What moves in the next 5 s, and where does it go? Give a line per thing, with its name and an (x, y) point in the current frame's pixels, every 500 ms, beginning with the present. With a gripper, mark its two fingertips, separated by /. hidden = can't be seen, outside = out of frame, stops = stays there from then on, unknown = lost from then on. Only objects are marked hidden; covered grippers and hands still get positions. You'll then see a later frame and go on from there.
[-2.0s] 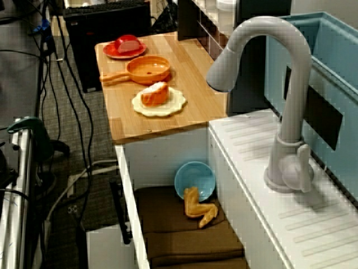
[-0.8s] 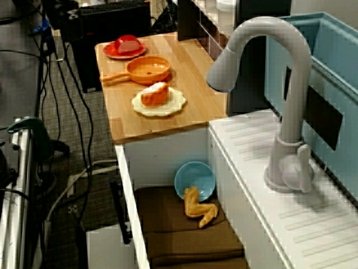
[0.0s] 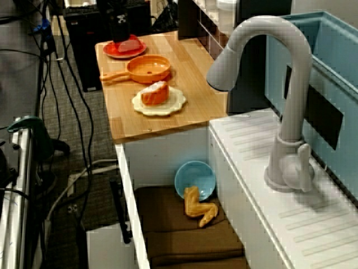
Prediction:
black robot gripper: (122, 41)/(106, 31) (122, 41)/(107, 32) (123, 42)/(107, 32) (126, 56)/(111, 46) (131, 67)/(116, 57) (140, 75)/(124, 65) (154, 82)/(136, 73) (156, 88)/(139, 78) (157, 92)/(139, 82) (156, 94)/(139, 85) (156, 100)/(139, 90)

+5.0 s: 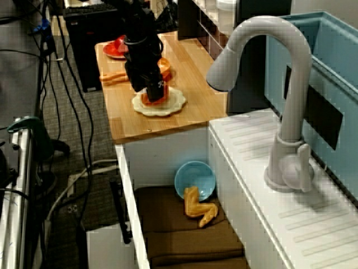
orange and white toy sushi: (155, 94) (154, 93) (150, 92) (143, 85) (137, 59) (137, 45) (138, 41) (136, 44) (142, 54) (149, 65) (149, 66)
pale yellow scalloped plate: (159, 101) (159, 101) (155, 100) (149, 98) stops
black robot gripper: (156, 100)/(139, 90) (155, 101)/(139, 91) (150, 101)/(137, 93) (142, 94)/(130, 88) (136, 65)/(124, 62) (137, 52)/(123, 50) (139, 49)/(125, 47) (136, 51)/(122, 49) (136, 56)/(120, 54) (135, 59)/(117, 56) (126, 51)/(111, 47)

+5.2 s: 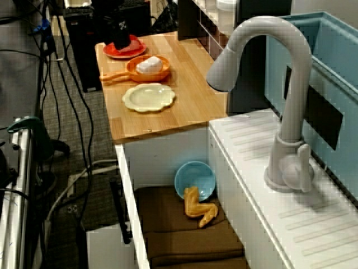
black robot gripper: (123, 48)/(109, 43) (134, 58)/(124, 51) (138, 75)/(131, 70) (143, 91)/(138, 89) (142, 96)/(138, 95) (147, 103)/(143, 101) (153, 106)/(148, 104) (159, 109)/(154, 107) (166, 113)/(161, 110) (159, 101)/(154, 99) (151, 94)/(146, 92)

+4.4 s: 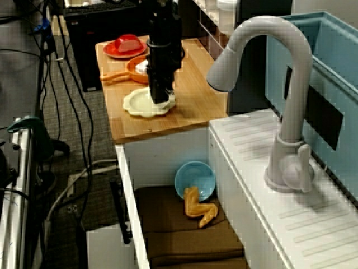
pale yellow scalloped plate: (149, 103) (149, 103) (149, 103) (149, 103) (151, 103) (155, 104) (161, 113) (164, 121) (166, 124) stops
black robot gripper: (161, 103)/(156, 100) (152, 96)/(148, 94) (148, 93)/(143, 91) (152, 101)/(148, 99) (158, 108)/(154, 106) (161, 112)/(156, 110) (164, 123)/(160, 121) (167, 133)/(163, 131) (172, 134)/(168, 131) (175, 126)/(170, 124) (175, 117)/(170, 115)

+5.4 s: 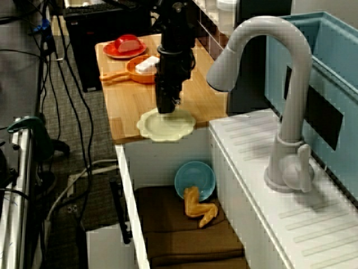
pale yellow scalloped plate: (166, 124) (166, 124) (166, 123) (166, 129) (167, 134) (168, 143) (170, 174) stops
black robot gripper: (167, 113)/(162, 111) (163, 107)/(158, 106) (161, 117)/(157, 115) (169, 127)/(164, 125) (173, 134)/(169, 132) (172, 136)/(167, 134) (168, 138)/(164, 135) (171, 120)/(159, 110) (169, 104)/(154, 92) (164, 86)/(147, 73) (153, 72)/(138, 59)

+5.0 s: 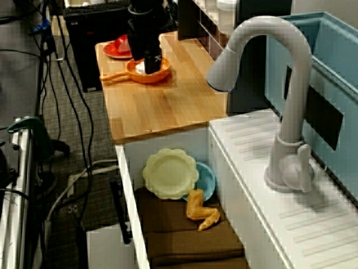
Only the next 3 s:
black robot gripper: (153, 72)/(138, 59) (147, 64)/(132, 52) (144, 60)/(129, 49) (145, 63)/(130, 53) (151, 63)/(135, 55) (155, 62)/(139, 55) (155, 66)/(139, 59)

